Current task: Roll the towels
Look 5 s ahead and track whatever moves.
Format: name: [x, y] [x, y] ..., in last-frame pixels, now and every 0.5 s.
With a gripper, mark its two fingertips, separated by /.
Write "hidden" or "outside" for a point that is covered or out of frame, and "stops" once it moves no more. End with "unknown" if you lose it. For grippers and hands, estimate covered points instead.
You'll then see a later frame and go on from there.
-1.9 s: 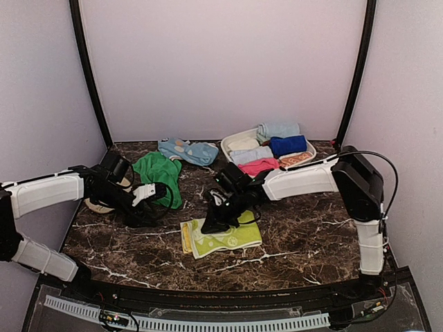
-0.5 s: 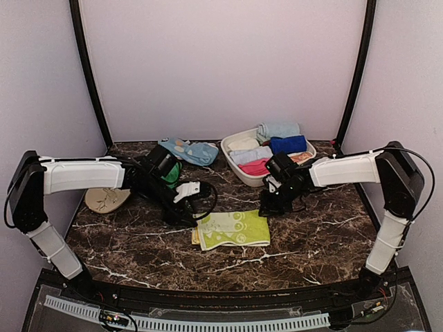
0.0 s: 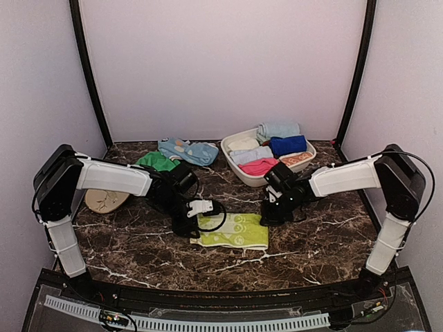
lime green patterned towel: [232, 231] [226, 233] [227, 228] [225, 231] [220, 227] [213, 220] [214, 221] [215, 219] [214, 219] [210, 222] [208, 223]
robot's left gripper: [196, 226]/[197, 237] [198, 202]/[200, 215] [197, 169]/[200, 194] [200, 204]/[204, 225] [191, 185]/[199, 204] [193, 189]/[195, 213] [197, 233]/[193, 253] [201, 236]/[198, 251] [197, 244]/[197, 245] [190, 245]/[190, 246] [188, 246]/[188, 247]
robot's right gripper: [261, 224]/[264, 224] [256, 255]/[259, 255] [248, 230]/[254, 231] [263, 240]/[267, 240] [242, 257]/[246, 256] [237, 211]/[241, 212] [220, 204]/[223, 205] [220, 199]/[225, 200] [245, 205]/[256, 202] [218, 264]/[221, 246] [209, 259]/[207, 247]

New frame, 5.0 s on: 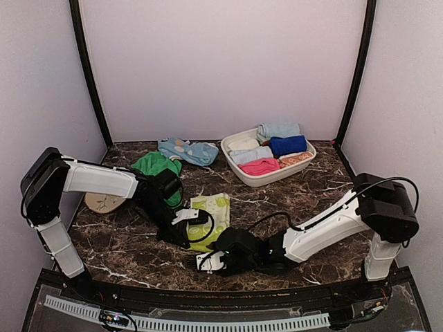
robot's left gripper: [188, 246]/[188, 247] [182, 239]/[181, 248] [172, 225]/[170, 241] [183, 226]/[180, 243] [199, 230]/[196, 245] [191, 227]/[191, 233] [188, 219]/[189, 235] [195, 226]/[195, 241] [195, 229]/[195, 231] [194, 229]/[194, 231] [198, 229]/[199, 230]
robot's right gripper: [209, 260]/[208, 247] [208, 246]/[208, 246] [202, 230]/[202, 230] [212, 239]/[212, 239] [213, 239]/[213, 239] [212, 237]/[212, 237] [211, 238]/[211, 238] [210, 239]/[210, 239] [210, 238]/[210, 238] [210, 235]/[213, 235] [246, 199]/[267, 187]

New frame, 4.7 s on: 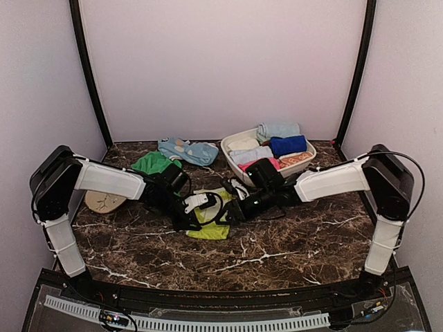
lime green patterned towel: [210, 215] [210, 218] [210, 220] [208, 220] [205, 219] [201, 223] [199, 225] [200, 226] [202, 226] [202, 229] [197, 237]
robot's left gripper: [198, 227]/[198, 229] [198, 230]/[199, 231] [199, 237]/[199, 238] [198, 238]/[199, 239] [191, 235]/[191, 243] [157, 216]/[159, 230] [168, 222]/[164, 244] [190, 230]/[185, 250] [190, 235]/[188, 243] [190, 235]/[189, 236] [183, 251]/[183, 252]
robot's right gripper: [217, 222]/[226, 219] [262, 183]/[285, 170] [220, 258]/[220, 233] [209, 250]/[207, 236] [205, 240]/[205, 240] [202, 245]/[203, 245] [200, 239]/[200, 239] [199, 237]/[199, 237] [203, 241]/[203, 241] [212, 228]/[219, 223] [214, 255]/[217, 236]

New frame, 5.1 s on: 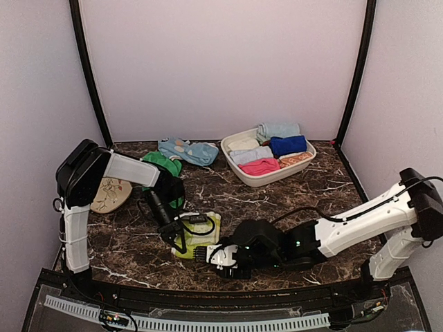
lime green patterned towel: [197, 236] [197, 235] [195, 231] [195, 230] [196, 229] [198, 230] [199, 228] [199, 227] [196, 229] [193, 231] [192, 231]
robot's left gripper: [184, 252]/[184, 252] [183, 251]/[183, 251] [183, 245]/[184, 246] [160, 224]/[161, 232] [172, 228]/[168, 245] [187, 232]/[184, 245] [189, 233]/[187, 241] [190, 237]/[189, 240] [185, 244]/[185, 245] stops
robot's right gripper: [212, 268]/[213, 249] [200, 267]/[197, 253] [196, 252]/[195, 250] [196, 244]/[196, 243] [194, 240]/[194, 240] [196, 238]/[196, 238] [195, 236]/[198, 236] [216, 213]/[223, 213] [255, 174]/[276, 167] [213, 252]/[217, 225] [198, 259]/[193, 244]

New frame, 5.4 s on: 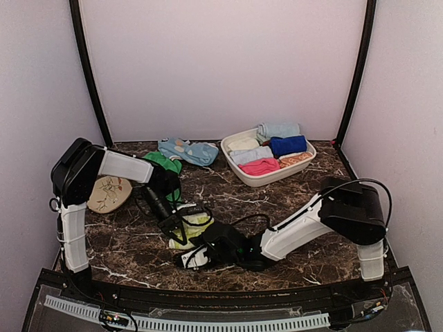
robot's left gripper: [184, 242]/[184, 243] [154, 209]/[156, 219] [156, 215]/[155, 225] [179, 226]/[175, 239] [188, 233]/[187, 235] [193, 233]/[192, 235] [193, 231]/[192, 233] [193, 231]/[193, 233] [179, 217]/[179, 222] [161, 214]/[161, 224] [184, 215]/[182, 228]
robot's right gripper: [193, 247]/[191, 240] [189, 243]/[188, 241] [185, 235]/[185, 234] [191, 237]/[192, 237] [191, 233]/[195, 234] [225, 207]/[234, 206] [220, 249]/[228, 218] [202, 245]/[201, 226] [200, 231]/[200, 228] [198, 226]/[198, 224] [198, 226]/[199, 225]

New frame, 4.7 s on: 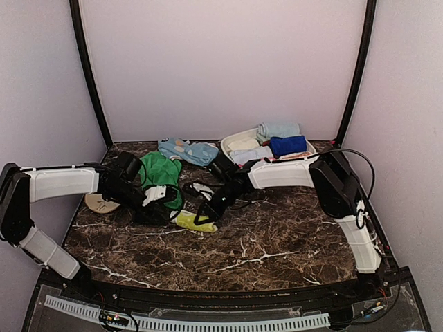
lime green patterned towel: [195, 221] [197, 225] [197, 225] [197, 223] [194, 212] [191, 196] [216, 179] [251, 158] [289, 145] [292, 150] [292, 153]
robot's left gripper: [168, 214]/[167, 224] [191, 217]/[189, 231] [193, 212]/[191, 229] [194, 219]/[194, 222] [188, 209]/[188, 213] [190, 197]/[191, 200] [190, 199]/[190, 201] [190, 178]/[192, 195] [179, 168]/[184, 183] [176, 168]/[181, 183] [174, 168]/[180, 182]
robot's right gripper: [197, 225]/[198, 224] [198, 227]/[199, 226] [198, 225]/[200, 224] [200, 223]/[202, 223] [224, 190]/[230, 188] [208, 190]/[213, 186] [198, 194]/[200, 193] [225, 173]/[225, 173] [298, 139]/[299, 139] [298, 146]/[299, 147] [299, 146]/[301, 147]

